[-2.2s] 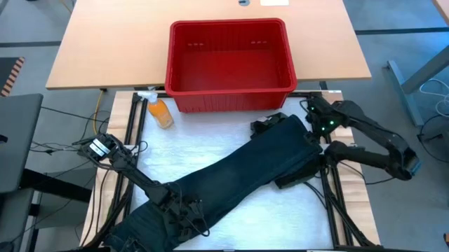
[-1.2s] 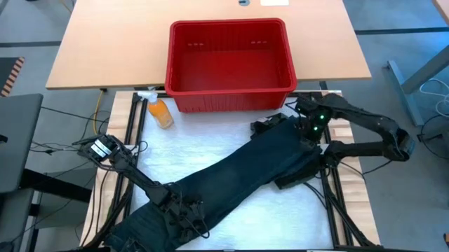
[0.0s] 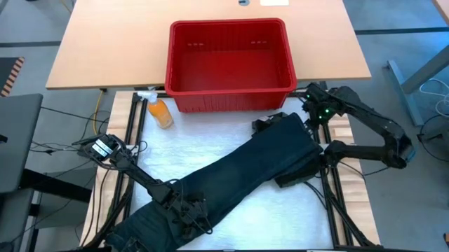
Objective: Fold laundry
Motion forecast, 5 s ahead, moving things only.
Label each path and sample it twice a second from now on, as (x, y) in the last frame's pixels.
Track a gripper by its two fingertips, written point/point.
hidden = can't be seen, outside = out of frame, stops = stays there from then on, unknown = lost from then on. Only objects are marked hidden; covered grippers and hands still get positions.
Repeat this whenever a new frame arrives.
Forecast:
left gripper: (203, 215)/(199, 221) (203, 215)/(199, 221) (203, 215)/(199, 221) (205, 213)/(201, 220) (213, 207)/(209, 213) (216, 204)/(212, 210) stops
right gripper: (307, 131)/(316, 140) (303, 130)/(310, 136) (299, 132)/(302, 134) (297, 134)/(300, 136) (304, 126)/(306, 129) (315, 121)/(316, 124) (311, 133)/(313, 135) (309, 139)/(311, 142) (313, 136)/(315, 141) (302, 143)/(305, 153) (293, 152)/(298, 162)

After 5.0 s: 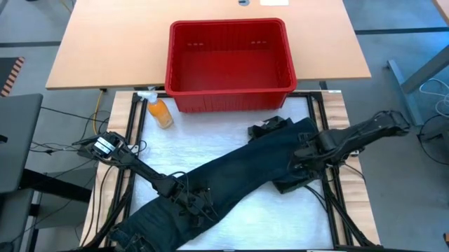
dark blue jeans: (214, 184) (214, 184) (214, 184) (214, 184) (214, 184) (214, 185) (215, 189) (216, 193) stops
folded black garment: (283, 155) (283, 155) (283, 155) (283, 155) (283, 155) (284, 155) (285, 159) (287, 163) stops
left gripper: (214, 204)/(210, 210) (214, 204)/(210, 210) (214, 204)/(210, 210) (214, 204)/(210, 210) (214, 204)/(210, 210) (214, 204)/(210, 210) (213, 205)/(209, 212) (212, 207)/(208, 213) (210, 209)/(206, 215) (208, 210)/(205, 216) (206, 210)/(203, 217)
right gripper: (293, 152)/(298, 162) (291, 160)/(297, 169) (292, 161)/(299, 170) (288, 163)/(295, 172) (285, 168)/(290, 175) (288, 172)/(291, 174) (293, 176)/(295, 179) (299, 181)/(300, 184) (302, 179)/(304, 185) (307, 178)/(308, 186) (303, 179)/(304, 183)

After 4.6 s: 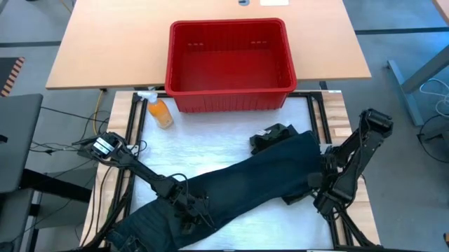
dark blue jeans: (215, 193) (215, 193) (214, 188) (211, 182) (209, 176) (215, 174) (221, 172) (227, 171) (220, 175) (213, 179) (208, 182)
left gripper: (208, 210)/(204, 216) (206, 211)/(202, 217) (208, 209)/(205, 214) (211, 206)/(209, 210) (215, 204)/(213, 206) (229, 185)/(228, 188) (243, 167)/(242, 170) (257, 149)/(257, 152) (225, 155)/(224, 158) (193, 162)/(192, 164) (167, 169)/(165, 172)
right gripper: (308, 178)/(309, 186) (302, 179)/(303, 183) (294, 163)/(296, 166) (287, 143)/(289, 145) (279, 122)/(281, 125) (280, 124)/(282, 127) (281, 126)/(283, 129) (282, 128)/(283, 131) (256, 143)/(257, 145) (230, 157)/(231, 160) (204, 174)/(205, 177)

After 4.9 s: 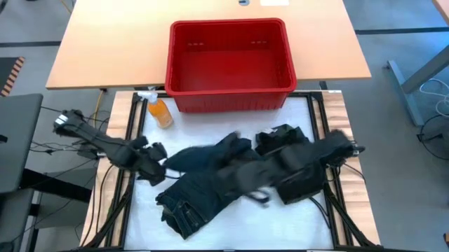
dark blue jeans: (207, 182) (210, 184) (209, 185) (207, 185) (204, 186) (197, 186) (192, 186) (191, 185) (191, 185) (190, 185) (186, 184)
left gripper: (167, 167)/(166, 169) (168, 181)/(165, 183) (161, 173)/(155, 177) (171, 183)/(166, 186) (186, 198)/(183, 201) (182, 198)/(179, 201) (189, 190)/(186, 195) (212, 185)/(209, 193) (235, 180)/(232, 187) (235, 195)/(235, 201) (230, 199)/(232, 202)
right gripper: (209, 169)/(210, 172) (185, 196)/(184, 198) (185, 207)/(182, 215) (209, 194)/(207, 200) (237, 175)/(236, 179) (247, 186)/(247, 189) (247, 190)/(247, 193) (248, 174)/(248, 178) (245, 166)/(246, 175) (244, 166)/(245, 170) (243, 168)/(243, 171)

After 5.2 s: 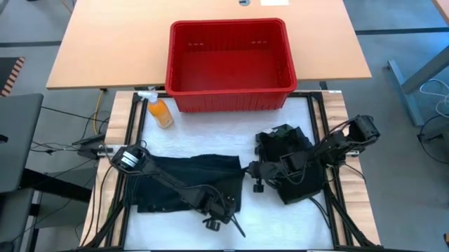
left gripper: (229, 200)/(230, 203) (216, 209)/(217, 211) (208, 213)/(210, 216) (208, 213)/(210, 216) (208, 213)/(210, 216) (209, 213)/(211, 216) (209, 213)/(211, 216) (208, 212)/(210, 214) (207, 210)/(209, 212) (205, 212)/(207, 214) (198, 212)/(200, 215)
right gripper: (242, 169)/(242, 171) (242, 171)/(242, 173) (242, 180)/(241, 183) (239, 189)/(238, 196) (236, 186)/(233, 196) (237, 188)/(233, 194) (235, 190)/(234, 193) (234, 190)/(232, 195) (233, 188)/(229, 195) (233, 184)/(232, 187) (234, 185)/(234, 187)

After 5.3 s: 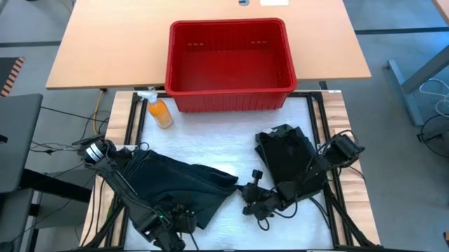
dark blue jeans: (177, 188) (179, 192) (182, 198) (183, 201) (183, 201) (184, 201) (189, 199) (193, 196) (193, 183) stops
left gripper: (193, 213)/(195, 215) (185, 220)/(187, 223) (190, 230)/(191, 233) (199, 236)/(200, 239) (205, 239)/(206, 242) (206, 239)/(207, 243) (196, 223)/(196, 231) (193, 194)/(189, 203) (201, 181)/(196, 190) (192, 177)/(185, 186) (188, 187)/(181, 195)
right gripper: (235, 185)/(235, 188) (240, 194)/(241, 196) (249, 195)/(250, 200) (246, 199)/(248, 207) (236, 210)/(238, 218) (230, 212)/(233, 219) (234, 200)/(237, 207) (237, 184)/(241, 195) (237, 187)/(237, 191) (243, 181)/(244, 187) (255, 179)/(259, 193)

